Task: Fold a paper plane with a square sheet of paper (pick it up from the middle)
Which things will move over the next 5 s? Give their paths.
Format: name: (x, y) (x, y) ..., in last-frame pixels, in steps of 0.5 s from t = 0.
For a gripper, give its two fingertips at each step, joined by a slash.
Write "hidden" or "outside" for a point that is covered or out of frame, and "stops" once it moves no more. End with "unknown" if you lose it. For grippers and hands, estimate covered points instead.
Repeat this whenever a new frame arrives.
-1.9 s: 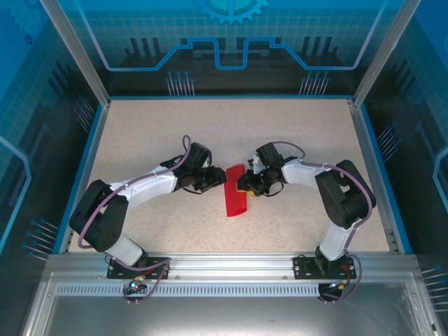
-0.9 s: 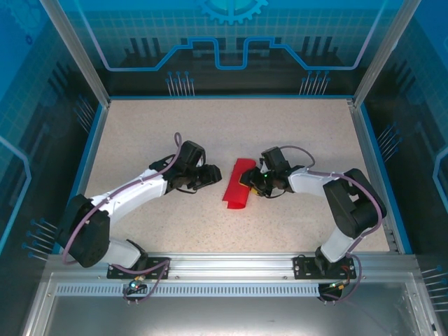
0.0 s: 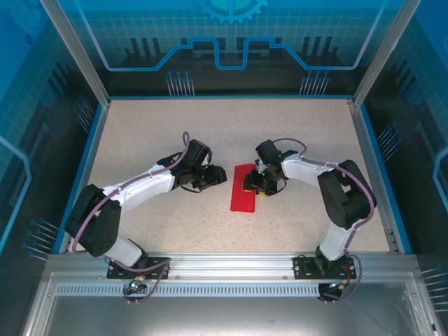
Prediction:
robot's left gripper: (215, 183)/(224, 180) (217, 183)/(226, 180) (223, 181)/(226, 180) (231, 179)/(231, 179) (232, 180)/(232, 180) (237, 182)/(237, 182) (238, 187)/(238, 187) stops
robot's right gripper: (246, 190)/(257, 193) (246, 190)/(257, 194) (246, 190)/(258, 194) (246, 190)/(258, 194) (246, 191)/(258, 195) (247, 191)/(258, 195) (247, 191)/(258, 195) (248, 183)/(258, 186) (245, 186)/(245, 186) (249, 194)/(250, 194) (250, 193)/(250, 193)

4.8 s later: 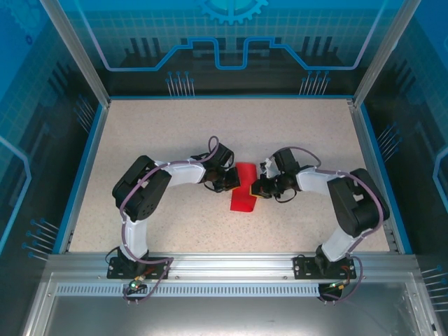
robot's right gripper: (250, 193)/(251, 193) (250, 200)/(250, 200) (249, 199)/(249, 199) (251, 207)/(251, 208) (252, 212)/(253, 213) (247, 199)/(248, 199) (252, 205)/(254, 206) (252, 184)/(253, 184) (257, 187)/(258, 188) (253, 179)/(255, 180) (254, 184)/(255, 185)

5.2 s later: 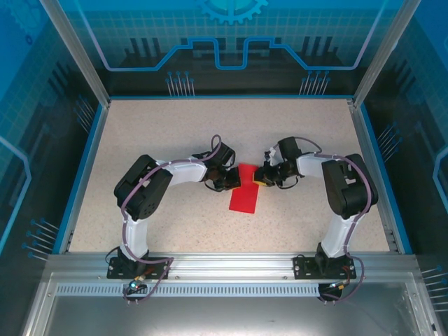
robot's left gripper: (238, 187)/(238, 187) (238, 187)/(238, 187) (238, 187)/(238, 187) (238, 187)/(238, 187) (238, 187)/(238, 187) (238, 187)/(238, 187) (238, 187)/(238, 187) (238, 187)/(238, 187) (238, 187)/(238, 187) (236, 189)/(239, 188) (230, 180)/(239, 176)
robot's right gripper: (253, 181)/(254, 181) (252, 178)/(254, 179) (256, 169)/(258, 170) (257, 172)/(259, 173) (254, 167)/(255, 168) (255, 170)/(256, 171) (256, 169)/(257, 170) (256, 178)/(257, 178) (249, 210)/(251, 211) (256, 205)/(259, 206) (258, 193)/(262, 195)

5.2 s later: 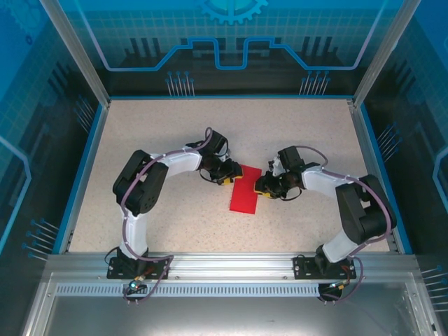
robot's left gripper: (232, 181)/(241, 177) (233, 182)/(242, 178) (237, 183)/(245, 179) (241, 184)/(249, 179) (244, 189)/(252, 185) (244, 190)/(250, 186) (244, 190)/(250, 187) (244, 190)/(250, 187) (243, 191)/(249, 187) (238, 184)/(249, 178) (231, 181)/(239, 177)
robot's right gripper: (255, 190)/(259, 193) (254, 191)/(258, 193) (255, 190)/(259, 193) (259, 188)/(267, 190) (266, 188)/(286, 187) (238, 216)/(258, 203) (228, 210)/(246, 196) (235, 207)/(243, 201) (240, 203)/(241, 202) (246, 201)/(246, 201) (250, 193)/(251, 193)

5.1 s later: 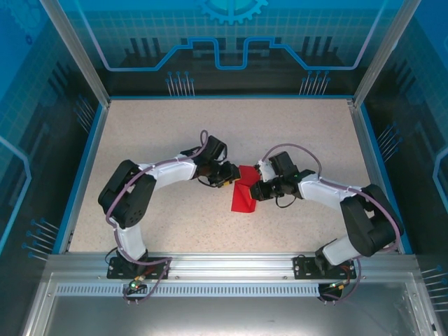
robot's left gripper: (231, 182)/(238, 179) (236, 187)/(242, 184) (239, 190)/(243, 188) (240, 191)/(245, 190) (241, 192)/(245, 190) (241, 192)/(245, 191) (244, 190)/(247, 188) (247, 189)/(247, 188) stops

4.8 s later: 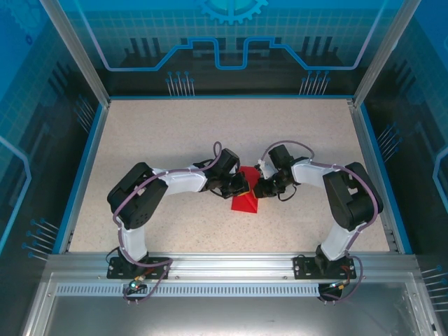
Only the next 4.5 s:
robot's right gripper: (255, 196)/(256, 195) (255, 195)/(257, 195) (256, 195)/(257, 195) (255, 195)/(257, 195) (255, 195)/(257, 195) (255, 195)/(256, 195) (254, 192)/(260, 191) (248, 203)/(249, 203) (251, 208)/(253, 209) (253, 209)/(256, 209)

